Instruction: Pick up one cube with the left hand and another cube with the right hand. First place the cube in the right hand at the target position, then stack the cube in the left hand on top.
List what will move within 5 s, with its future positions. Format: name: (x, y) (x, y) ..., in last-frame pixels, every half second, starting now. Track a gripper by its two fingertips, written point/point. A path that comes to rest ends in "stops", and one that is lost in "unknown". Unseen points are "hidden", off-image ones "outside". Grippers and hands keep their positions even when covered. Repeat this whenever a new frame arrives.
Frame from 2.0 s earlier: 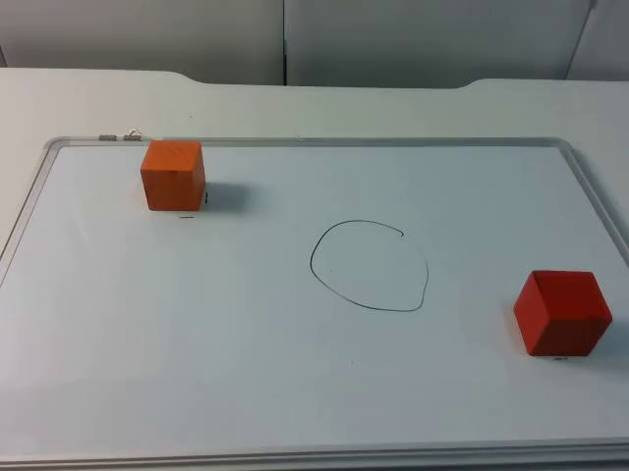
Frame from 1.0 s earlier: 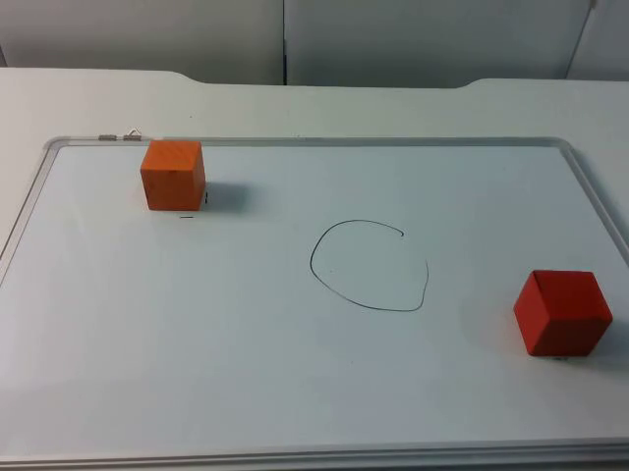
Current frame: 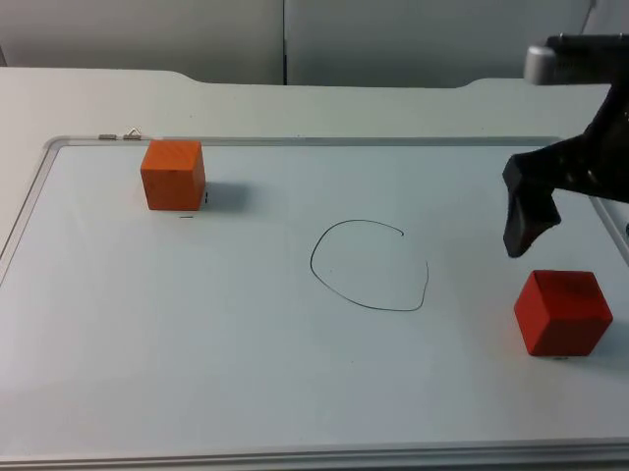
red cube: (562, 313) (562, 313) (562, 313) (563, 312) (577, 268) (618, 105) hidden hidden hidden hidden hidden
robot's right gripper: (525, 245)/(624, 240) (516, 297)/(612, 293) (510, 292)/(601, 290) (517, 299)/(602, 296) (528, 318)/(580, 316) outside outside stops

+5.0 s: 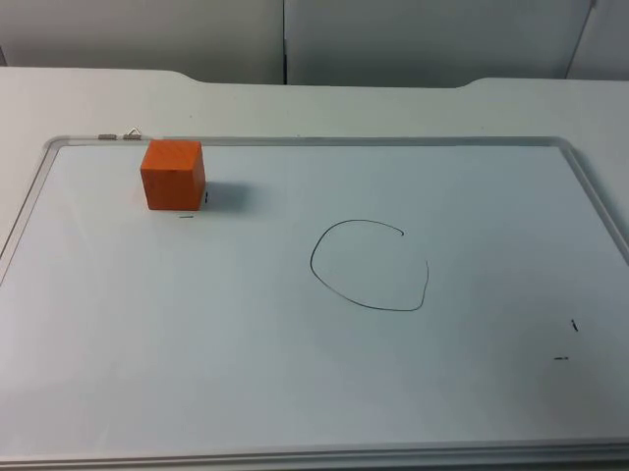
robot's left gripper: outside (128, 62)/(213, 64) (139, 141)/(217, 142) (140, 182)/(216, 185) (157, 179)/(199, 181) (145, 48)/(193, 45) outside outside outside stops
robot's right gripper: outside outside outside outside outside outside outside outside outside outside (464, 239)/(512, 218)

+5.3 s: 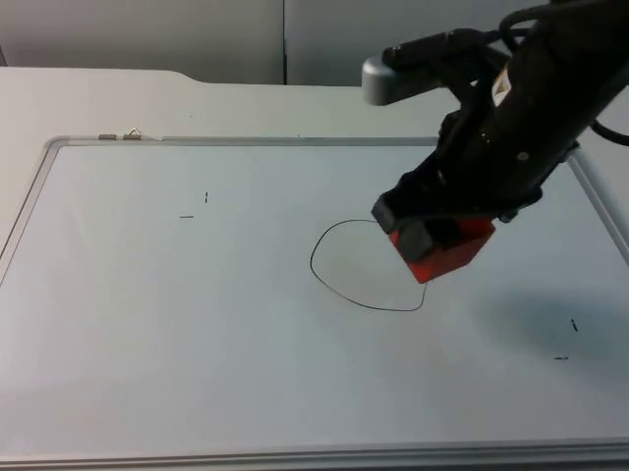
red cube: (441, 236) (405, 255) (392, 249) (389, 249) stops
orange cube: hidden hidden hidden hidden hidden hidden hidden hidden (52, 1) (192, 49) (366, 110)
robot's left gripper: outside outside outside outside outside outside outside outside outside (284, 13)/(335, 31) (393, 92)/(438, 114)
robot's right gripper: (410, 251)/(454, 232) (372, 269)/(413, 251) (360, 265)/(400, 248) (356, 268)/(395, 250) (343, 276)/(407, 248) outside outside stops

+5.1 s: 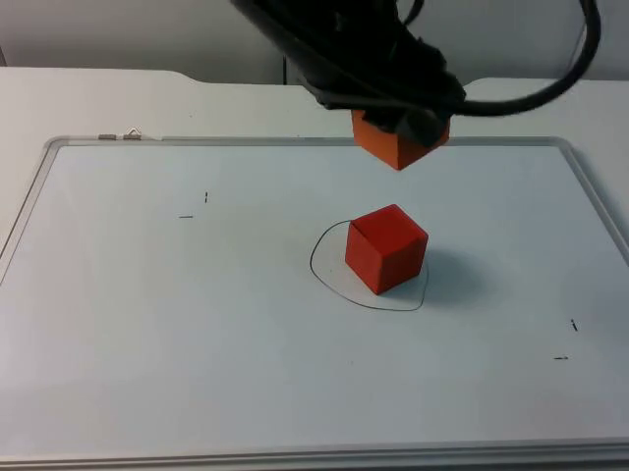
orange cube: (401, 122) (395, 186) (387, 202) stops
robot's left gripper: (394, 111)/(438, 133) (391, 185)/(429, 209) (381, 203)/(418, 228) (382, 204)/(418, 229) (376, 204)/(425, 239) (402, 4)/(469, 38) outside stops

